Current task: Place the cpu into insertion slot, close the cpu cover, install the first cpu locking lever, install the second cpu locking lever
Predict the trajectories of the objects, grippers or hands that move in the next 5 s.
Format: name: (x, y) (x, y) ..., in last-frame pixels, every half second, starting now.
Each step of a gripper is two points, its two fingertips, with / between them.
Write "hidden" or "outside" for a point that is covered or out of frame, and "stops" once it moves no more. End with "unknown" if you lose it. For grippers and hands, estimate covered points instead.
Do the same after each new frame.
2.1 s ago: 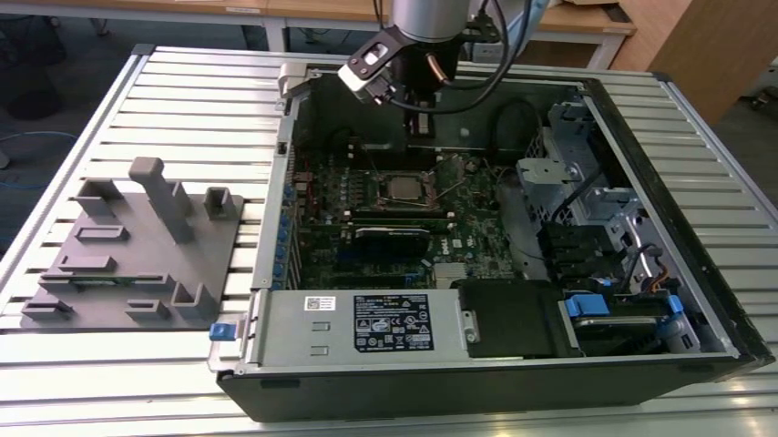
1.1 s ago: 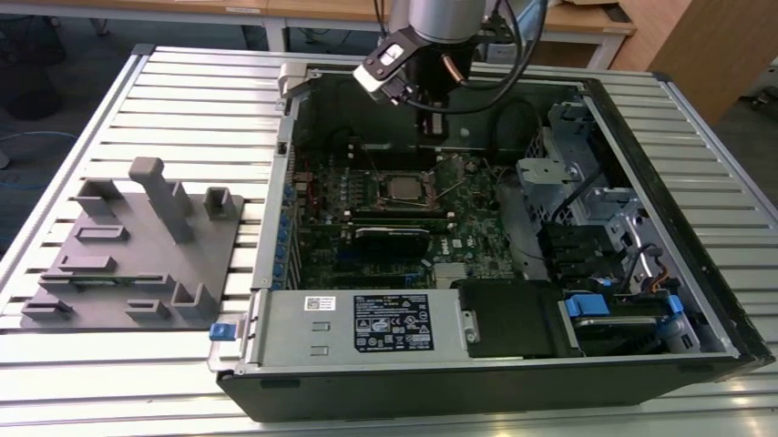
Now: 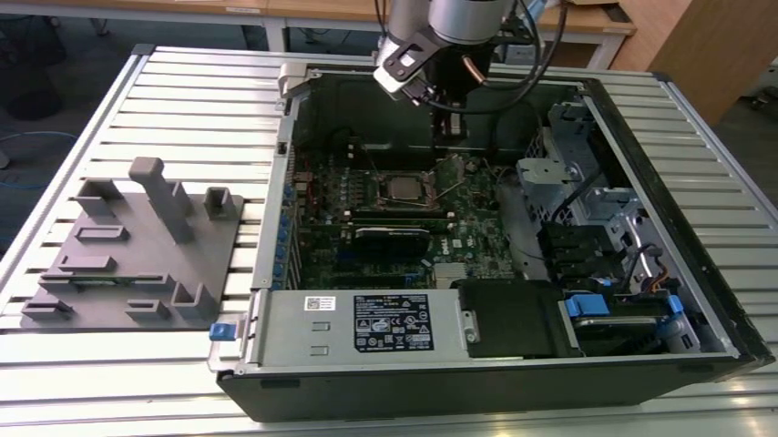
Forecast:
gripper: (438, 164)/(438, 164) (444, 164)/(444, 164) (451, 164)/(451, 164) (458, 164)/(458, 164) (465, 164)/(465, 164) (471, 164)/(471, 164) (473, 165)/(473, 165) (474, 167)/(474, 167) (474, 170)/(474, 169) stops

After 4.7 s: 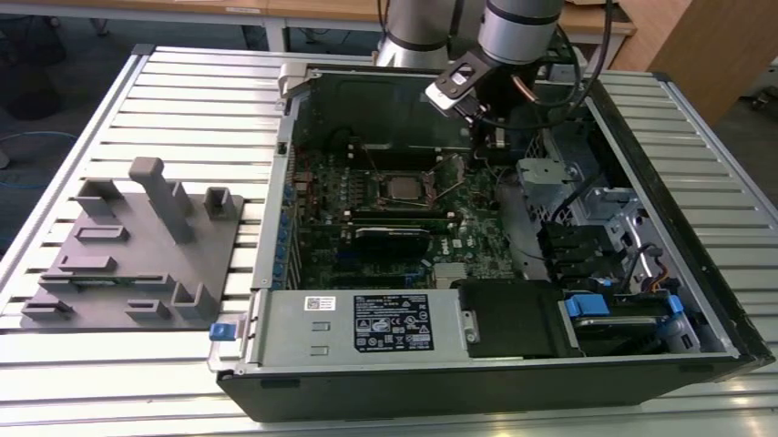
metal CPU locking lever: (450, 186) (449, 184) (447, 183) (438, 179) (430, 178) (423, 180) (418, 186) (413, 193) stops
gripper: (474, 173)/(474, 173) (473, 174)/(473, 174) (469, 174)/(469, 174) (459, 175)/(459, 174) (449, 175)/(449, 174) (437, 175)/(437, 174) (429, 175)/(429, 174) (429, 175)/(429, 174) (425, 175)/(425, 175) stops

